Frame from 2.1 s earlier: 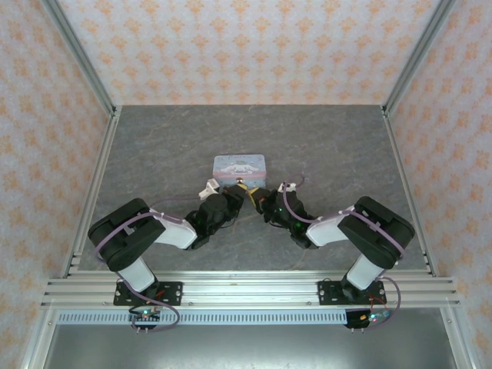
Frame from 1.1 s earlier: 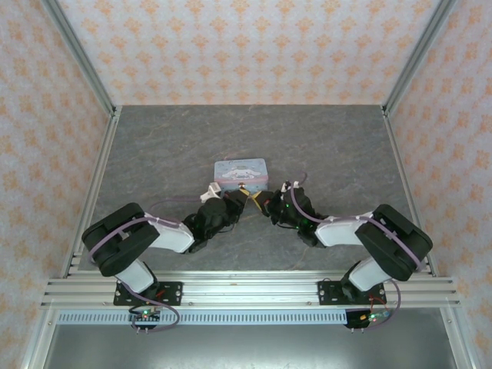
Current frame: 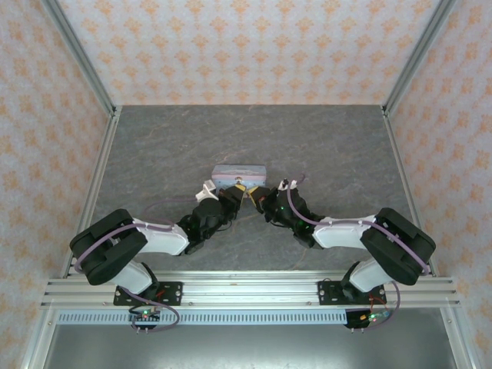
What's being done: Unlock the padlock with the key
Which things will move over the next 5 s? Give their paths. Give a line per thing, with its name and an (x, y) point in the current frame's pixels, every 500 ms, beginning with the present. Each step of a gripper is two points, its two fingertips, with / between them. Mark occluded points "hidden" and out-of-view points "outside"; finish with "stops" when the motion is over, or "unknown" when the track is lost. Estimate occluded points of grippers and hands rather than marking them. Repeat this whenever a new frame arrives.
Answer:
blue and pink tin box: (239, 179) (239, 179) (239, 180) (238, 190) (238, 189) (239, 188) (240, 186) (245, 185) (251, 184) (255, 183) (255, 181)
small blue padlock: (239, 183) (239, 184) (239, 184) (238, 188) (238, 191) (239, 196) (240, 202) (245, 202) (250, 200) stops
robot's left gripper: (244, 190)/(244, 189) (245, 191)/(245, 190) (245, 192)/(245, 191) (243, 195)/(243, 194) (242, 199)/(242, 198) (237, 210)/(237, 210) (242, 210)/(242, 209) (251, 208)/(252, 208) (257, 207)/(258, 206) stops
robot's right gripper: (250, 191)/(250, 191) (251, 192)/(251, 192) (251, 193)/(251, 193) (247, 194)/(247, 194) (249, 194)/(250, 198) (264, 195)/(270, 207) (250, 207)/(263, 208) (257, 214)/(267, 211) (260, 217)/(269, 214) (263, 215)/(270, 212) (263, 212)/(264, 212)

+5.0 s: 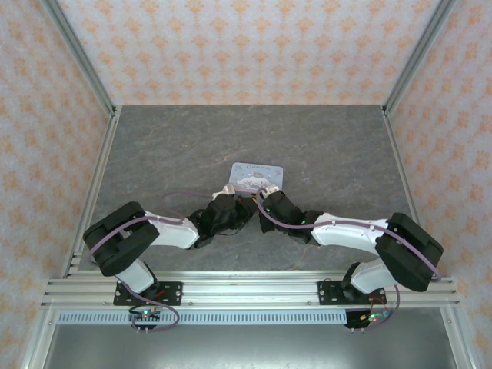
blue and pink tin box: (255, 181) (256, 182) (255, 184) (251, 183) (245, 180) (242, 177) stops
robot's left gripper: (258, 206)/(259, 205) (258, 208)/(258, 207) (255, 212)/(256, 211) (250, 214)/(252, 213) (236, 218)/(249, 209) (213, 210)/(227, 198) (214, 213)/(228, 202) (216, 214)/(230, 203) stops
robot's right gripper: (263, 212)/(264, 211) (261, 214)/(273, 210) (261, 208)/(276, 208) (251, 208)/(266, 210) (250, 193)/(264, 197) (245, 198)/(256, 200) (243, 203)/(253, 204) (242, 201)/(249, 202) (242, 202)/(249, 202) (245, 202)/(246, 202) (243, 204)/(253, 205)

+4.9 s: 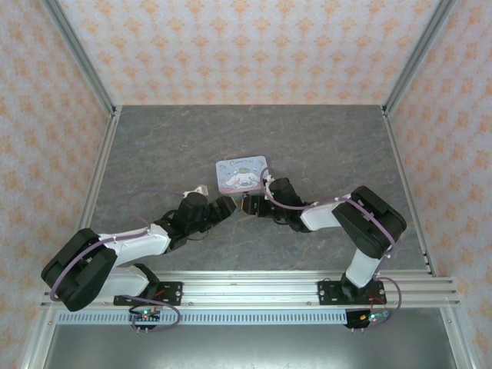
blue and pink tin box: (242, 177) (241, 177) (240, 176) (240, 176) (237, 177) (233, 179) stops
robot's left gripper: (219, 214)/(234, 204) (220, 213)/(234, 202) (220, 212)/(234, 202) (220, 213)/(234, 204) (223, 213)/(238, 207) (226, 215)/(240, 211) (227, 210)/(240, 204) (224, 206)/(237, 199) (222, 205)/(235, 198) (218, 198)/(232, 189) (200, 196)/(214, 185)
robot's right gripper: (243, 204)/(253, 205) (240, 203)/(249, 204) (239, 201)/(242, 201) (242, 201)/(242, 201) (244, 202)/(244, 202) (242, 204)/(244, 204) (245, 204)/(255, 207) (239, 201)/(251, 204) (237, 200)/(249, 203) (236, 205)/(247, 205) (232, 205)/(243, 205)

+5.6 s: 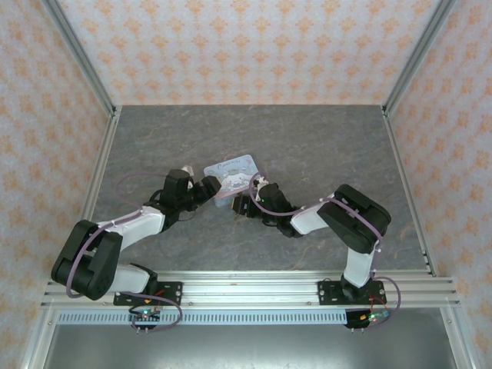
blue and pink tin box: (232, 179) (232, 179) (231, 179) (228, 179) (224, 178) (224, 176) (224, 175) (224, 175) stops
robot's left gripper: (205, 195)/(219, 184) (206, 194)/(219, 183) (206, 196)/(219, 186) (213, 203)/(222, 199) (223, 215)/(231, 212) (227, 209)/(233, 207) (221, 211)/(229, 208) (220, 211)/(227, 208) (225, 207)/(231, 204) stops
robot's right gripper: (234, 203)/(243, 204) (237, 203)/(242, 203) (237, 202)/(238, 203) (236, 203)/(237, 203) (232, 203)/(233, 203) stops

